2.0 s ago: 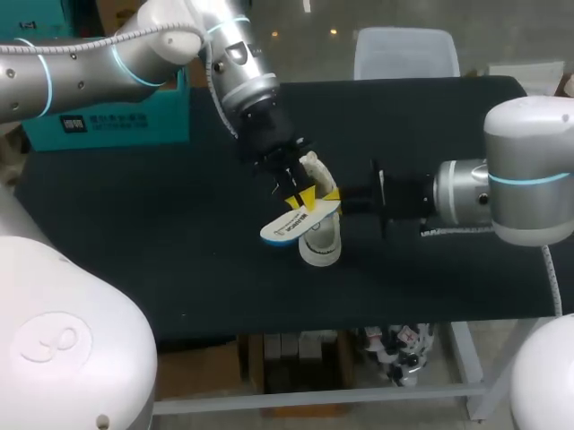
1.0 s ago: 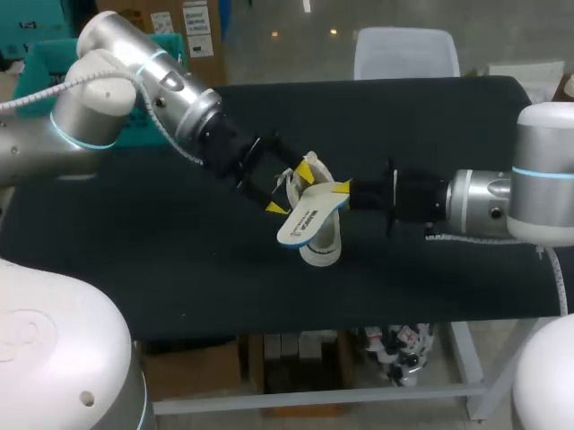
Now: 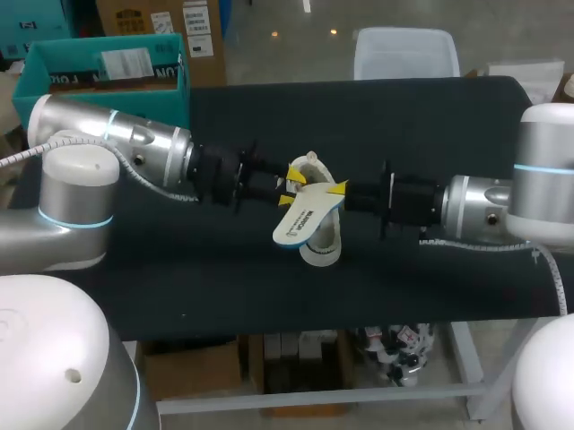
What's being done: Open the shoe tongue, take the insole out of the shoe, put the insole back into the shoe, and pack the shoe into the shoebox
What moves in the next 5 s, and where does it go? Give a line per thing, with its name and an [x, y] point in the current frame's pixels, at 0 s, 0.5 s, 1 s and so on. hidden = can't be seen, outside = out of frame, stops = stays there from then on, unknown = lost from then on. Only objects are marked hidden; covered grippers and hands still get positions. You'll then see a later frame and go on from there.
white insole with blue underside: [309, 212] [306, 218] [303, 222] [302, 222] [301, 223] [301, 219] [303, 221] [306, 221] [308, 218] [311, 216] [314, 217]
robot's left gripper: [296, 186] [299, 189] [292, 201] [292, 204] [296, 202] [300, 201] [301, 202] [303, 202] [306, 201] stops
robot's right gripper: [333, 197] [330, 203] [323, 210] [321, 211] [319, 213] [320, 213] [323, 215] [324, 214] [325, 215] [324, 213] [329, 216]

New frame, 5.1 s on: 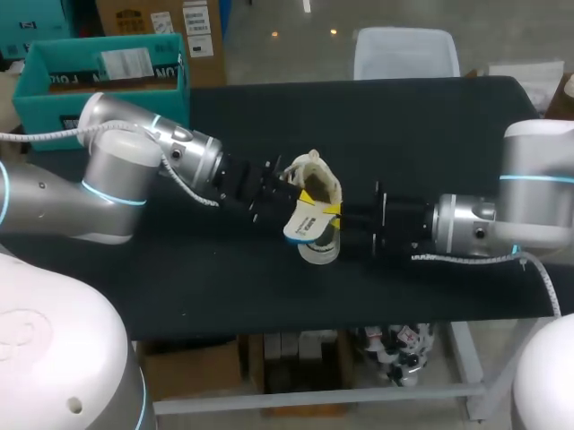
white insole with blue underside: [314, 217] [315, 216] [316, 214] [316, 211] [318, 209] stops

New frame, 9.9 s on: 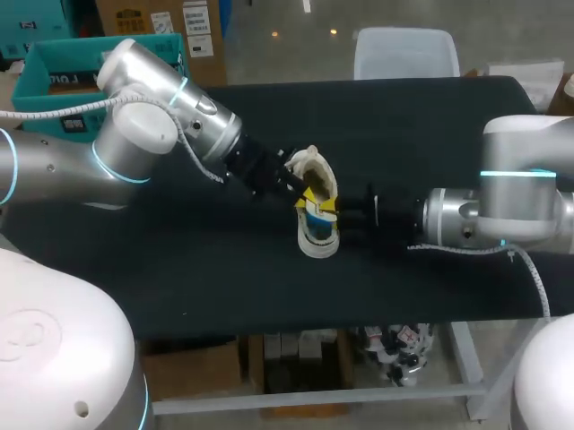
robot's right gripper: [326, 214] [329, 217] [329, 217] [325, 217] [326, 218] [332, 222] [331, 222] [325, 218] [331, 220] [333, 222] [334, 226]

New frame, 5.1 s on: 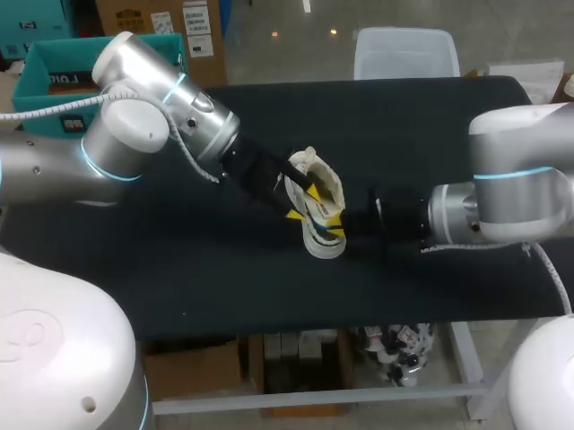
robot's left gripper: [309, 204] [292, 197] [280, 199] [275, 200] [271, 201] [272, 201] [263, 198] [257, 200] [253, 198] [254, 196] [257, 194]
robot's right gripper: [334, 227] [333, 230] [331, 233] [329, 238] [329, 231] [332, 225] [327, 230] [321, 228] [327, 206] [346, 195] [368, 189]

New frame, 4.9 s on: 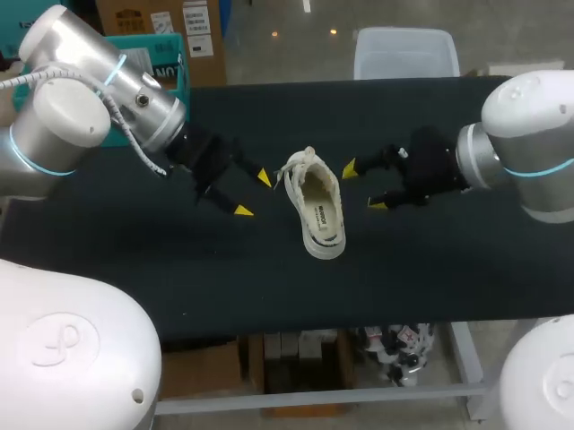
robot's left gripper: [256, 195] [261, 185] [246, 174] [251, 170] [265, 167] [265, 181] [271, 183] [274, 187] [281, 191] [289, 198] [290, 195]
robot's right gripper: [363, 189] [381, 187] [386, 193] [389, 190] [390, 185] [391, 197] [392, 188] [386, 174] [390, 162] [395, 148] [404, 146]

